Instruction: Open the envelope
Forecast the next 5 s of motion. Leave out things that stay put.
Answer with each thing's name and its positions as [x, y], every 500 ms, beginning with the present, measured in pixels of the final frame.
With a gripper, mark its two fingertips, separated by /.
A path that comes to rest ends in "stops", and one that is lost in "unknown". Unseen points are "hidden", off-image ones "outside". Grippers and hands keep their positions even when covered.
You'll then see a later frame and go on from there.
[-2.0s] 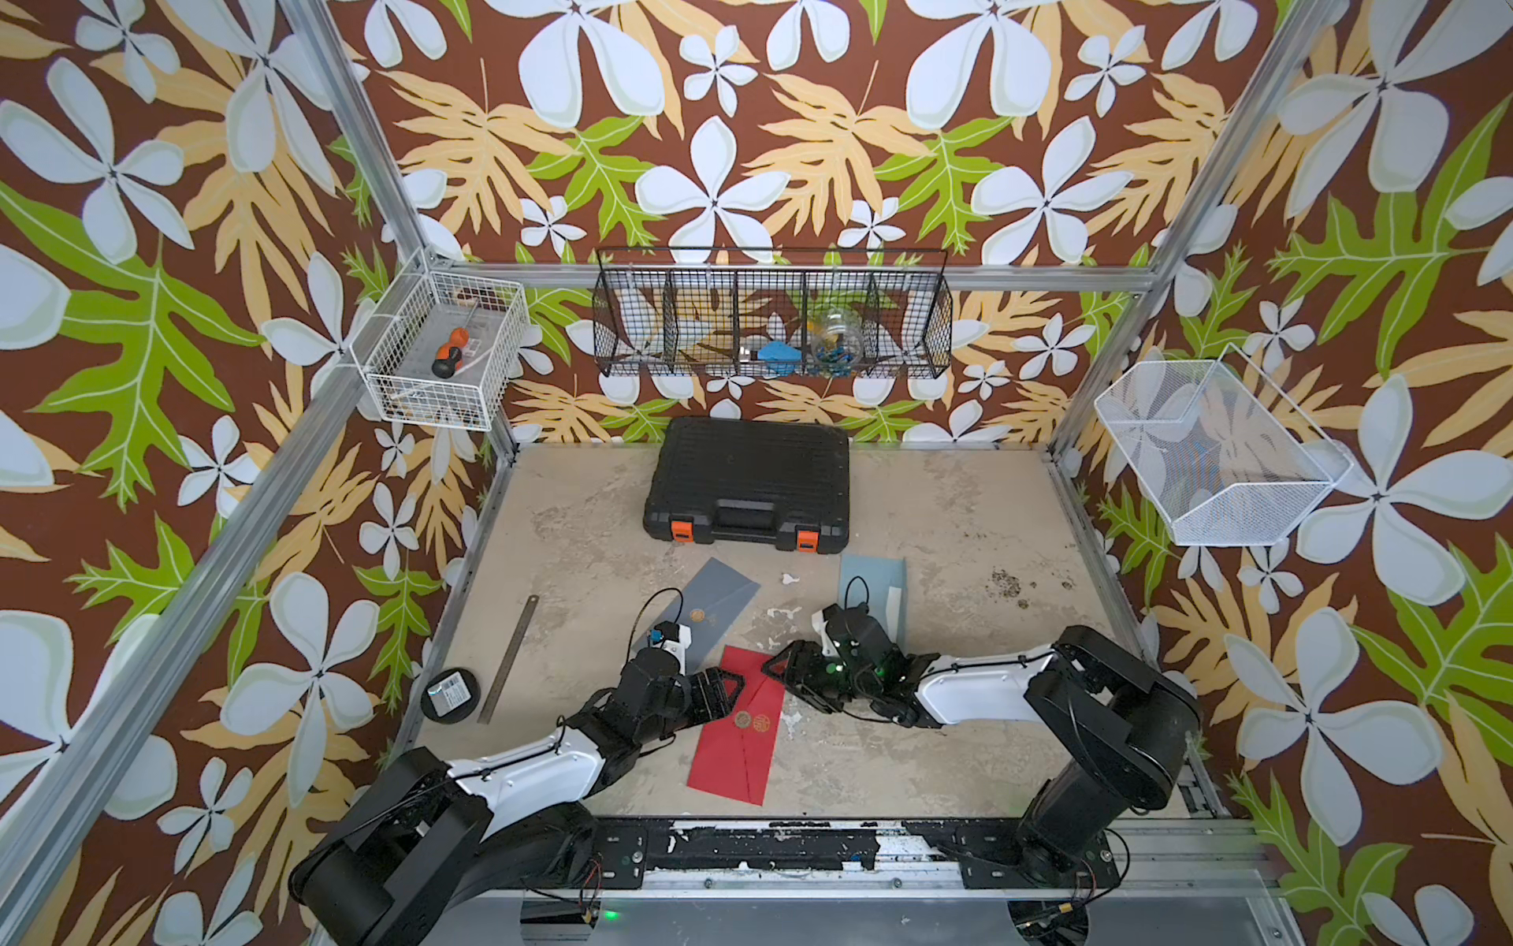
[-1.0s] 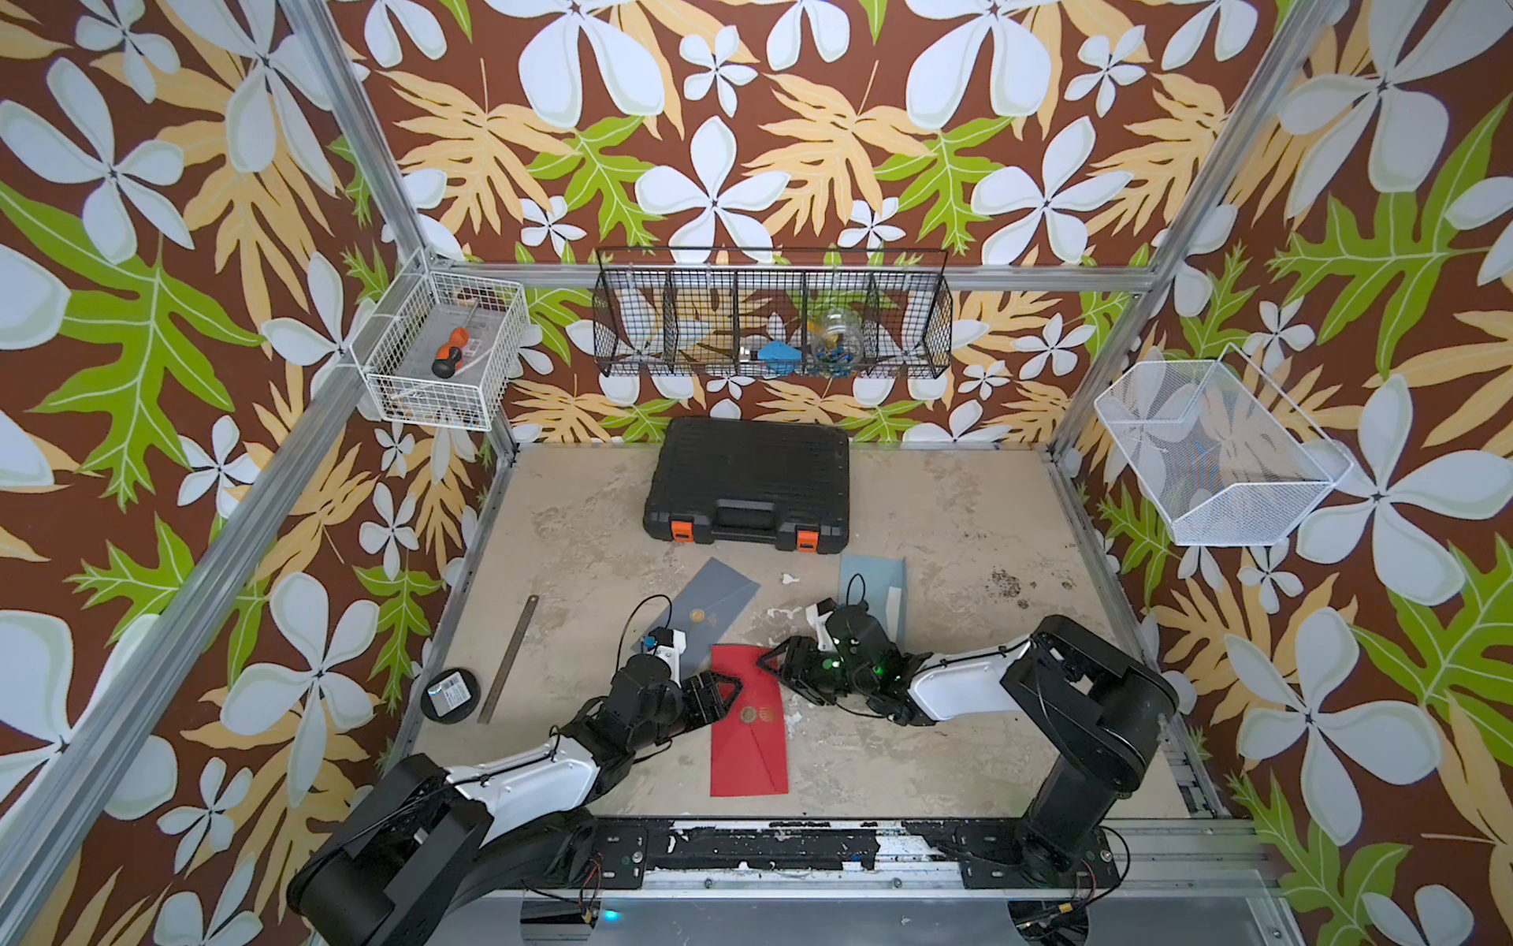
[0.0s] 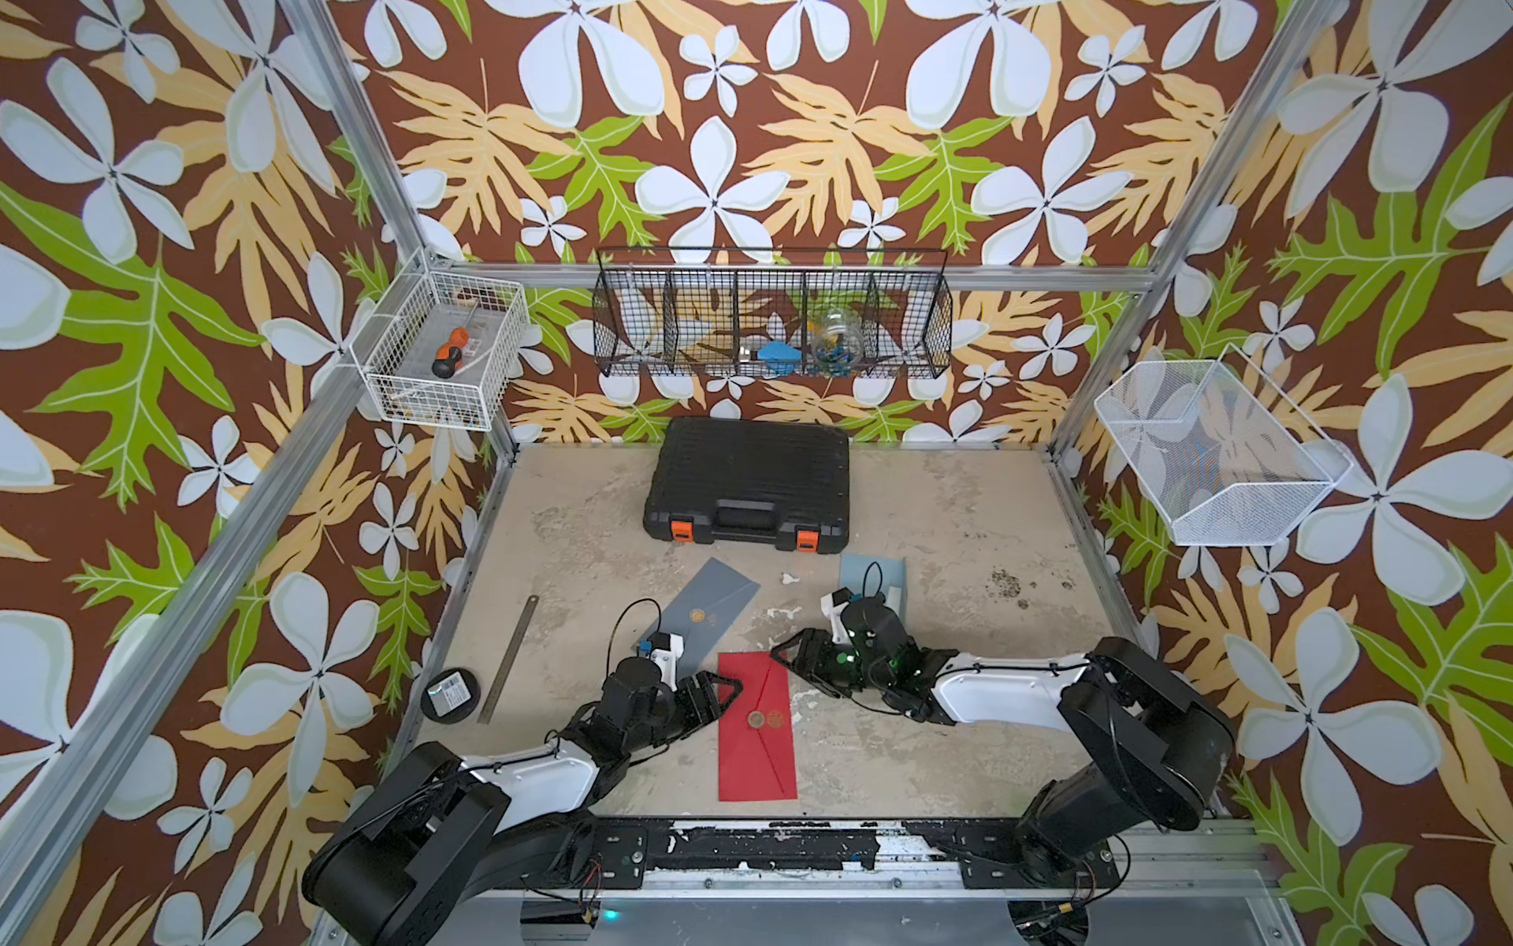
robot's left gripper: [717, 701]/[740, 687] [718, 701]/[741, 685] [720, 699]/[738, 683] [728, 689]/[741, 676] [743, 691]/[748, 686] [740, 688]/[741, 687] [738, 689]/[739, 688] [739, 686]/[740, 685] [733, 689]/[734, 688] [732, 685]/[733, 684] [738, 673]/[739, 672]
robot's right gripper: [772, 654]/[793, 668] [768, 672]/[790, 686] [768, 672]/[786, 684] [764, 676]/[778, 684] [749, 673]/[770, 679] [763, 669]/[785, 673] [751, 685]/[767, 685] [743, 696]/[762, 693] [735, 700]/[752, 696] [739, 696]/[755, 691] [745, 673]/[766, 668]

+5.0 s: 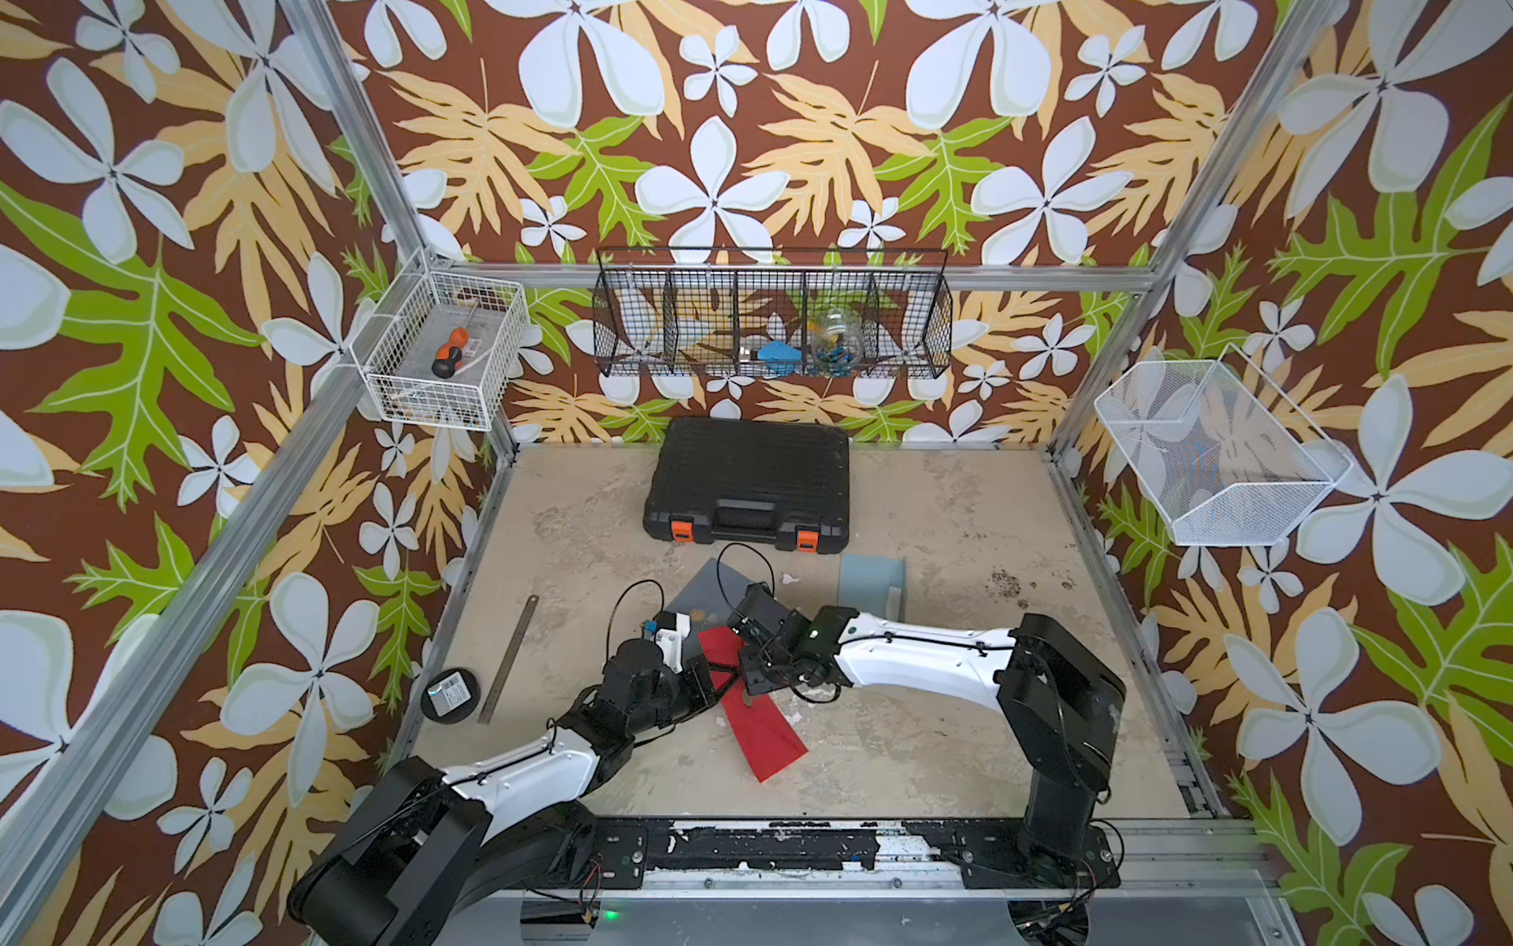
red envelope: [749, 702] [745, 688] [747, 688] [750, 689] [756, 684] [768, 681] [794, 684] [803, 685] [802, 682] [792, 698] [790, 702]
robot's left gripper: [738, 673]/[739, 672] [740, 659]/[741, 658] [741, 655]/[742, 655] [743, 655]/[744, 654] [743, 656]/[745, 655] [743, 655]/[746, 655] [723, 652]/[743, 648] [765, 673]/[782, 674] stops
robot's right gripper: [745, 673]/[766, 668] [746, 651]/[770, 648] [742, 641]/[762, 639] [751, 646]/[765, 643] [771, 660]/[784, 657] [793, 663]/[794, 662] [826, 677]/[827, 677] [825, 671]/[826, 671] [819, 674]/[819, 674] [816, 690]/[819, 693] [838, 696]/[849, 698]

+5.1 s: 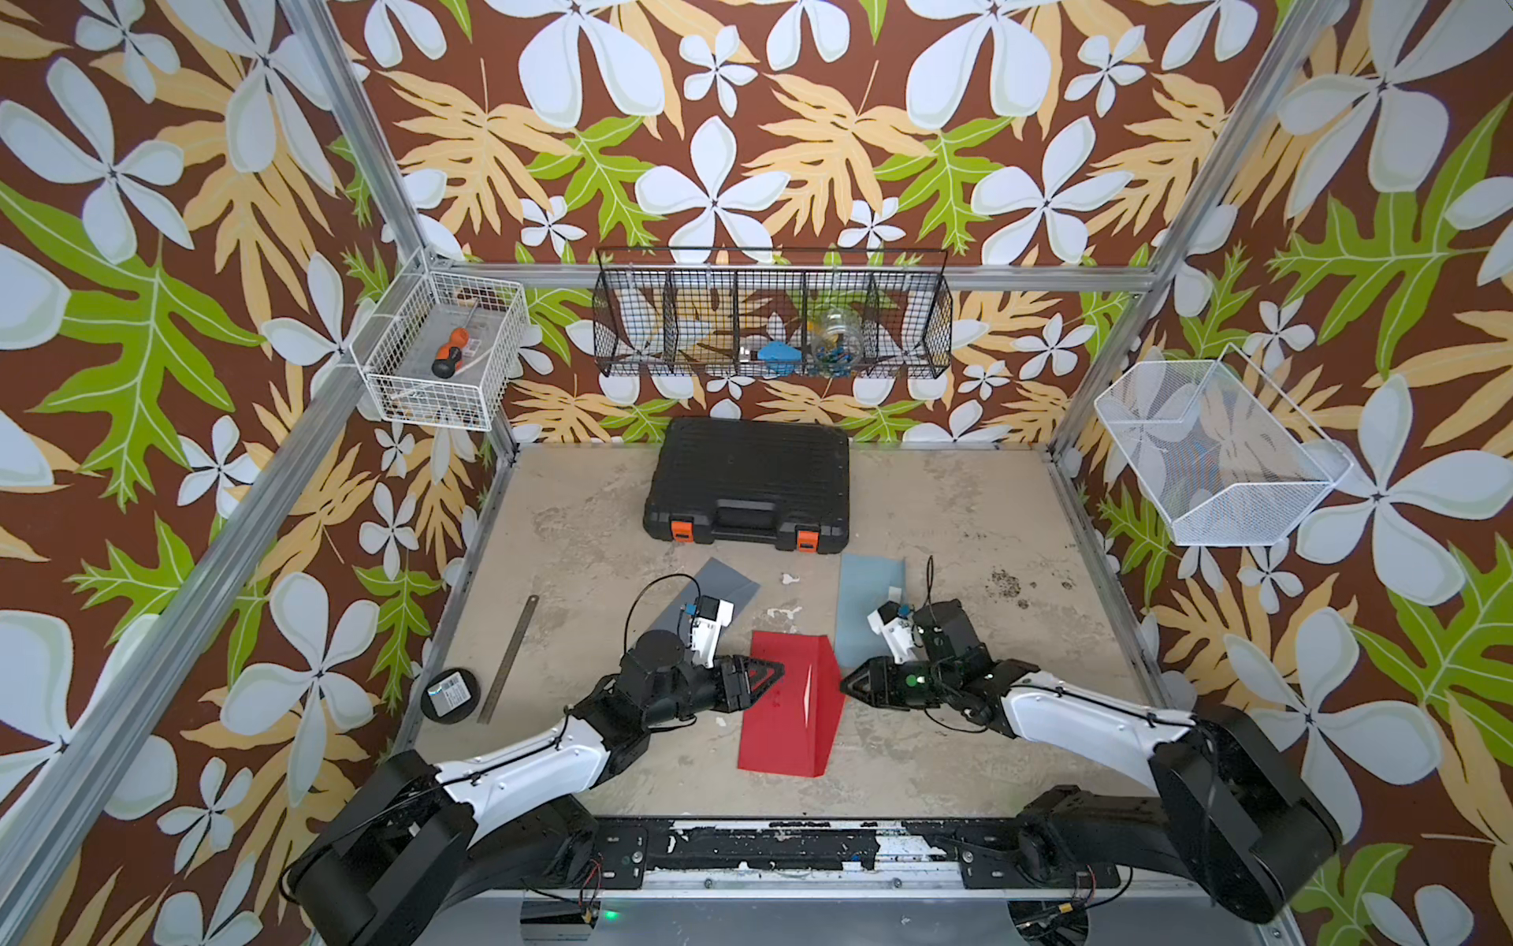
robot's left gripper: [766, 669]/[783, 669] [720, 623]/[745, 625] [666, 580]/[703, 569] [666, 557]/[699, 539] [670, 576]/[704, 563] [670, 600]/[703, 585] [660, 635]/[692, 616] [657, 668]/[685, 646] [638, 611]/[672, 586] stops
robot's right gripper: [840, 686]/[853, 689] [858, 617]/[884, 613] [828, 585]/[852, 587] [758, 590]/[789, 594] [735, 604]/[765, 611] [726, 604]/[757, 610] [718, 602]/[749, 607] [699, 613]/[726, 614] [713, 597]/[745, 599] [709, 591]/[737, 596] [697, 589]/[725, 593]

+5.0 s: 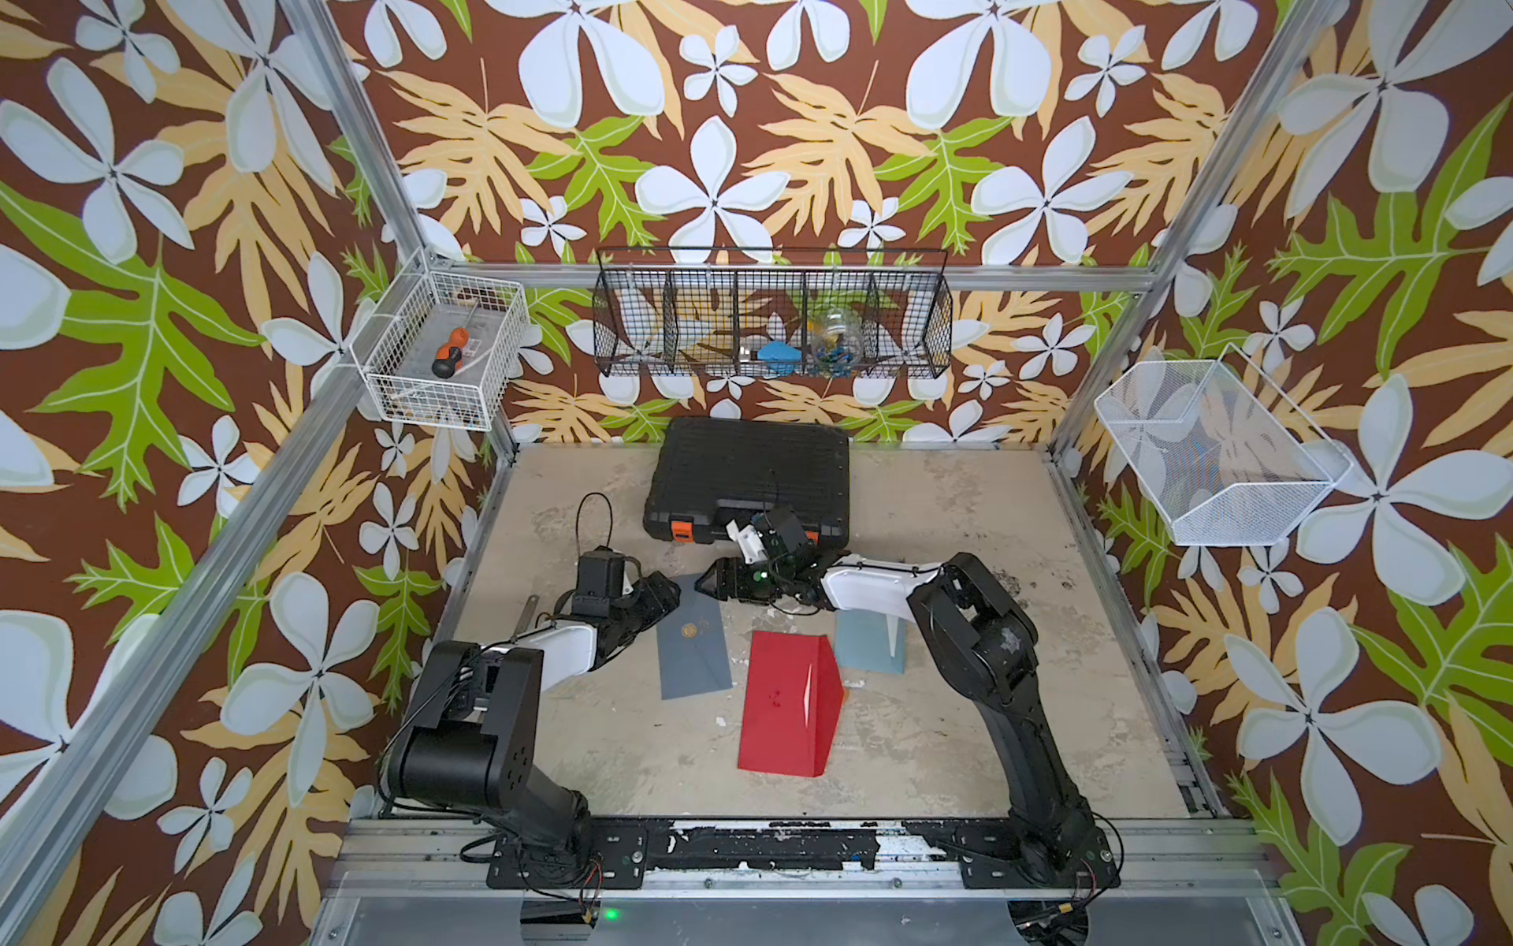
grey envelope: [690, 634] [690, 636] [686, 641] [690, 661] [692, 664] [693, 665] [691, 666] [694, 669] [695, 669] [698, 671] [685, 681]
robot's left gripper: [646, 613]/[678, 589] [655, 608]/[685, 586] [655, 609]/[684, 588] [657, 632]/[685, 608] [652, 633]/[681, 608] [658, 628]/[686, 603] [660, 627]/[687, 603] [661, 632]/[687, 607] [658, 635]/[685, 609] [660, 647]/[685, 620] [664, 646]/[687, 619]
robot's right gripper: [697, 589]/[725, 593] [691, 590]/[719, 594] [691, 590]/[718, 598] [695, 610]/[720, 619] [705, 602]/[734, 608] [698, 601]/[727, 608] [693, 600]/[720, 608] [691, 608]/[717, 618] [702, 611]/[730, 619] [699, 624]/[725, 633] [697, 624]/[720, 632]

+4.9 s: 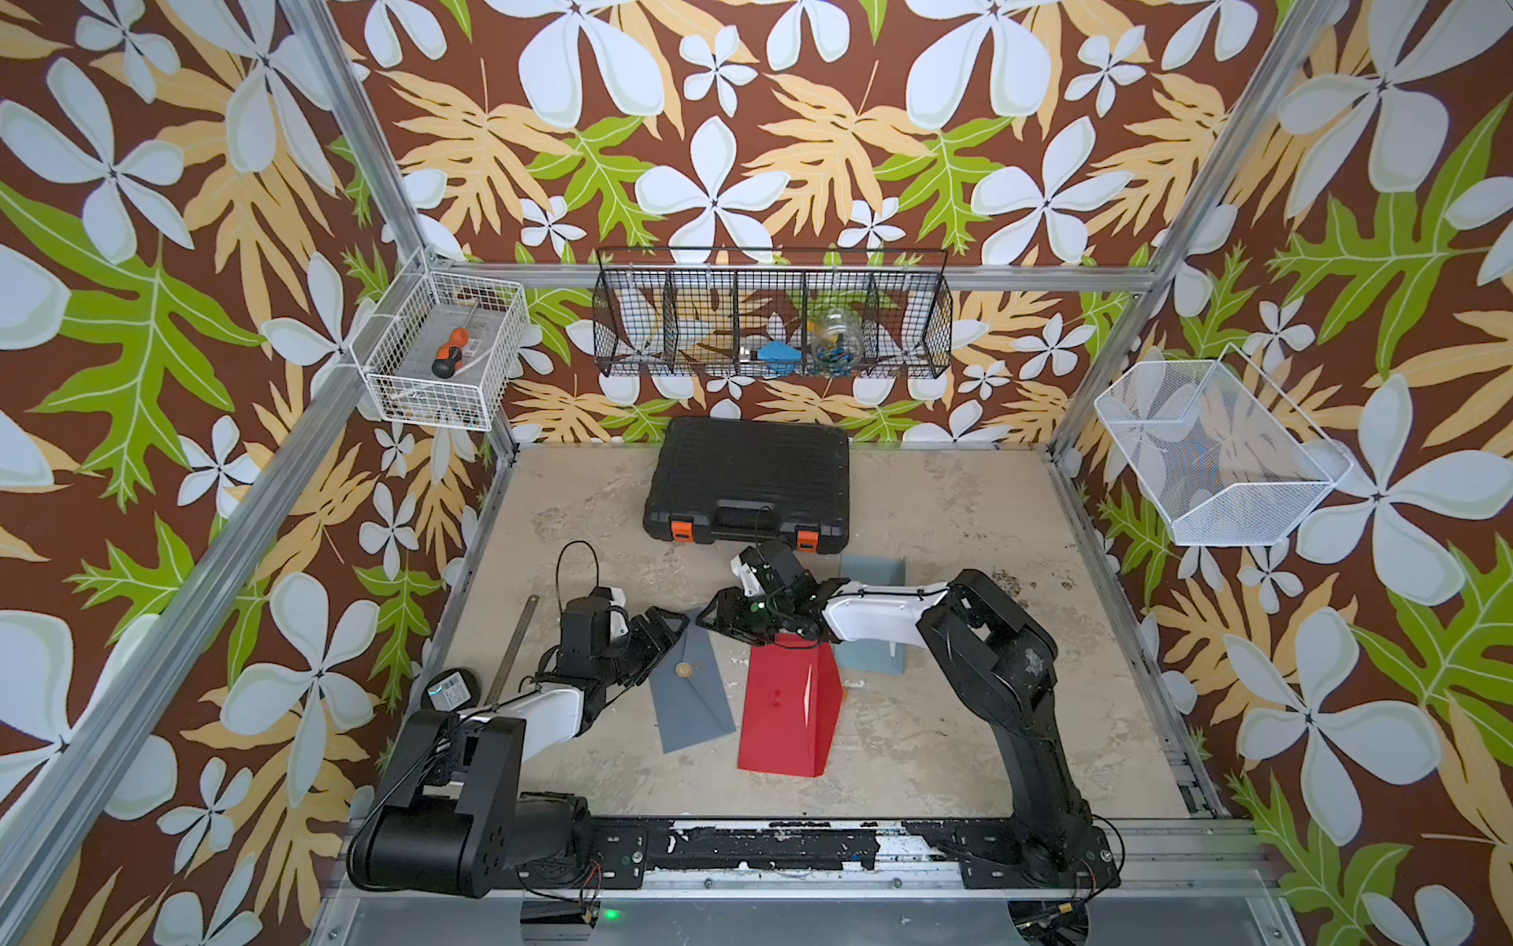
grey envelope: [688, 679] [678, 686] [676, 686] [676, 682] [682, 681] [698, 647] [706, 629] [705, 627] [730, 627] [764, 604] [776, 581]
robot's left gripper: [664, 646]/[687, 619] [667, 652]/[688, 625] [678, 649]/[688, 637] [687, 638]/[690, 636] [688, 639]/[689, 638] [684, 603]/[685, 602] [683, 584]/[684, 583] [680, 582]/[680, 581] [680, 582]/[683, 576] [670, 585]/[686, 565] [699, 591]/[706, 575]
robot's right gripper: [698, 624]/[721, 632] [687, 637]/[711, 641] [688, 643]/[707, 645] [689, 639]/[706, 642] [712, 636]/[737, 632] [697, 666]/[729, 636] [702, 640]/[734, 611] [712, 620]/[724, 609] [721, 615]/[723, 614] [784, 582]/[786, 581] [801, 564]/[802, 564]

